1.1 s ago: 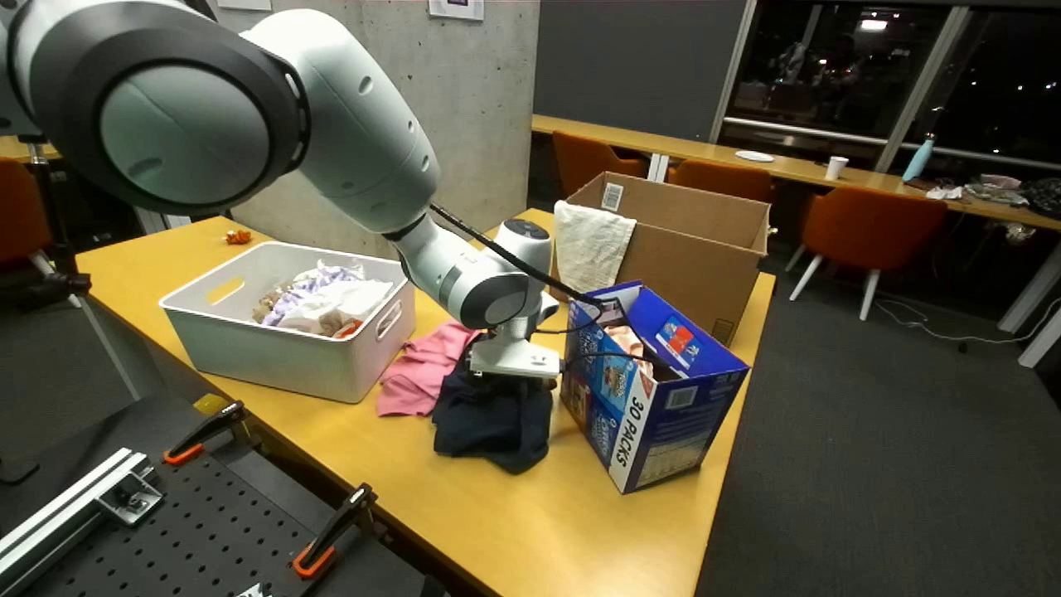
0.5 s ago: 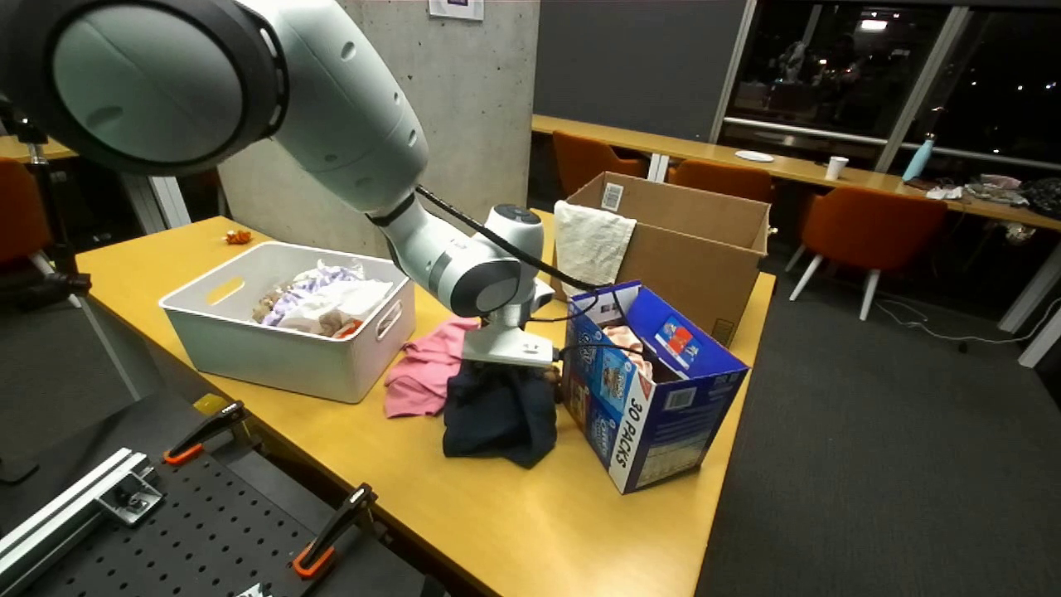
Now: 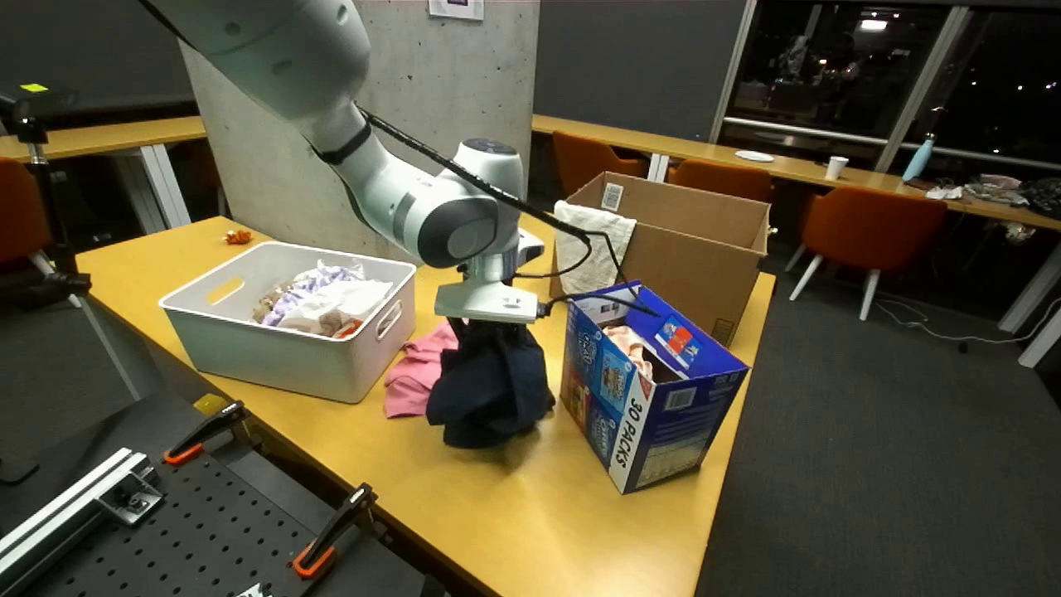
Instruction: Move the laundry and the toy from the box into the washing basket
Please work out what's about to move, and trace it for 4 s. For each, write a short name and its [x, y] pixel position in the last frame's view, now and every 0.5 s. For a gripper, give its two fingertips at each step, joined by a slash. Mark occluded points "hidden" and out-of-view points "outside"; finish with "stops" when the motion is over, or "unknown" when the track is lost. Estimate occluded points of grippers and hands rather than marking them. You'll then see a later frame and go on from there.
dark navy cloth: [489, 385] [473, 290] [428, 264] [368, 271] [349, 283] [351, 295] stops
brown plush animal toy: [517, 385] [507, 295] [459, 270] [392, 276] hidden hidden hidden hidden hidden
gripper: [487, 354]/[487, 354] [486, 263]/[486, 263] [402, 160]/[402, 160] [332, 210]/[332, 210] [355, 270]/[355, 270] [352, 281]/[341, 281] [348, 253]/[310, 252] [374, 199]/[323, 203] [401, 214]/[345, 217]

